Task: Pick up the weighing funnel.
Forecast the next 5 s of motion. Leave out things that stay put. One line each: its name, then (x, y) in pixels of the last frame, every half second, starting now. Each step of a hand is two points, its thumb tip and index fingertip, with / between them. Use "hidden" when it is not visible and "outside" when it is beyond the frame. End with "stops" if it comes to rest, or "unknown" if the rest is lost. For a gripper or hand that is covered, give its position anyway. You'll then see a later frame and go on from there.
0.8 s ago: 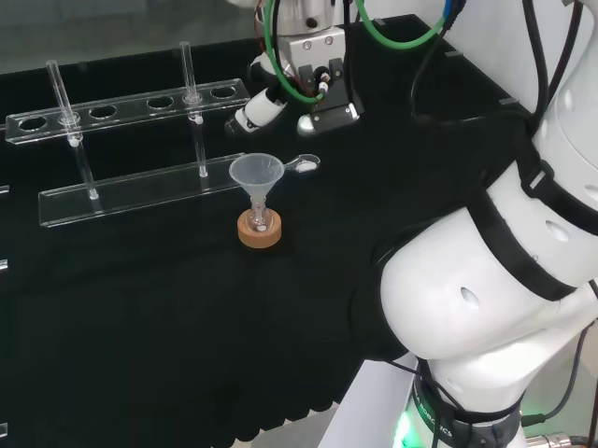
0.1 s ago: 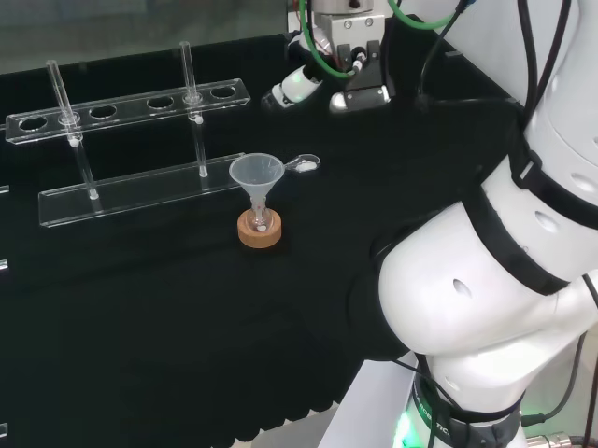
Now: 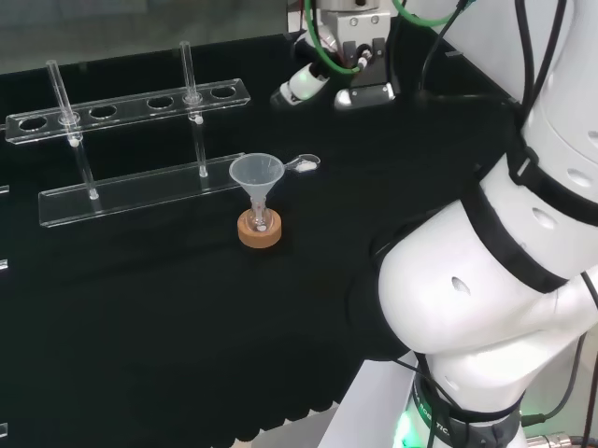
robot hand: (275, 102)/(336, 106) (297, 101)/(349, 100) (314, 106)/(358, 100) (311, 134)/(353, 123) (307, 162)/(349, 146) (302, 171)/(341, 154) (304, 175)/(340, 159) (303, 176)/(338, 160) (301, 178)/(336, 162) stops

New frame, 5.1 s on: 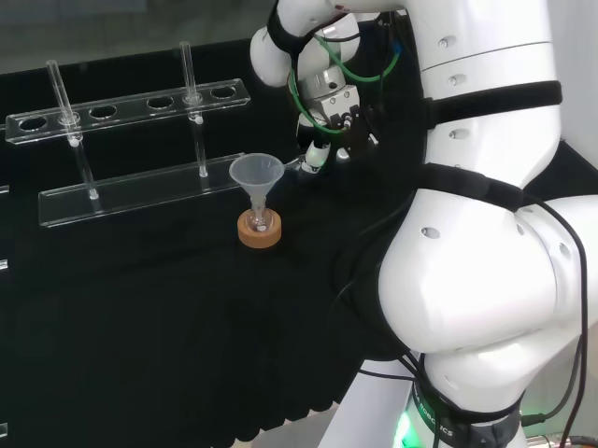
glass weighing funnel with white powder: (299, 164) (299, 164) (299, 164) (299, 164) (299, 164) (299, 164) (299, 163) (300, 152) (307, 139) (313, 126) (317, 118)
robot hand: (303, 178)/(335, 164) (305, 177)/(336, 163) (306, 177)/(339, 162) (300, 179)/(332, 164) (299, 179)/(330, 164) (298, 178)/(327, 164) (298, 178)/(323, 166) (305, 165)/(332, 157) (314, 152)/(342, 145) (320, 140)/(350, 135) (324, 133)/(354, 129)

